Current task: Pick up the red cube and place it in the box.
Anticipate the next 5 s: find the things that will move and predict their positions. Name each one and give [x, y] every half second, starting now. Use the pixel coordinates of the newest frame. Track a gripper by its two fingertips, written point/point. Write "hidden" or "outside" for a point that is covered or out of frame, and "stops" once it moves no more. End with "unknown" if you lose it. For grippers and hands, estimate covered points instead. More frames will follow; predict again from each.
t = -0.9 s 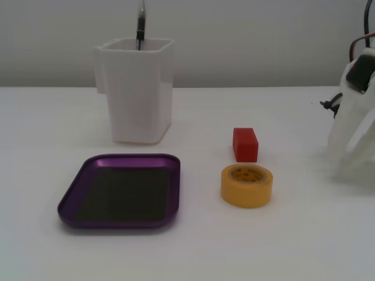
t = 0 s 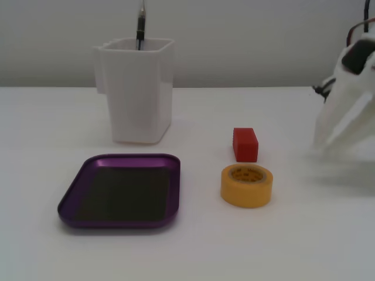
red block: [246, 145] [246, 145] [246, 145] [246, 145] [246, 145] [250, 144] [258, 79] [206, 83] [151, 141] [136, 165] [137, 169]
gripper: [325, 149]/[325, 149] [300, 96]/[284, 81] [287, 103]/[250, 96] [273, 131]/[234, 132] [266, 151]/[228, 150] [270, 166]/[252, 167] [250, 102]/[242, 101] [209, 109]/[200, 106] [144, 160]/[136, 158] [143, 174]/[135, 172] [148, 132]/[124, 127]

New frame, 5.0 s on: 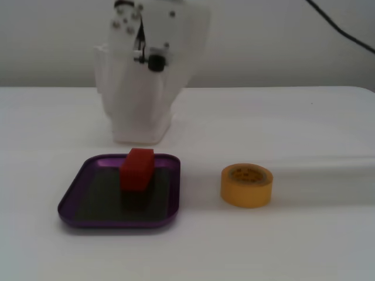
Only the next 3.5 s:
gripper: [148, 132]/[124, 127] outside outside [322, 103]/[306, 87] [337, 160]/[321, 150] [350, 180]/[348, 180] stops

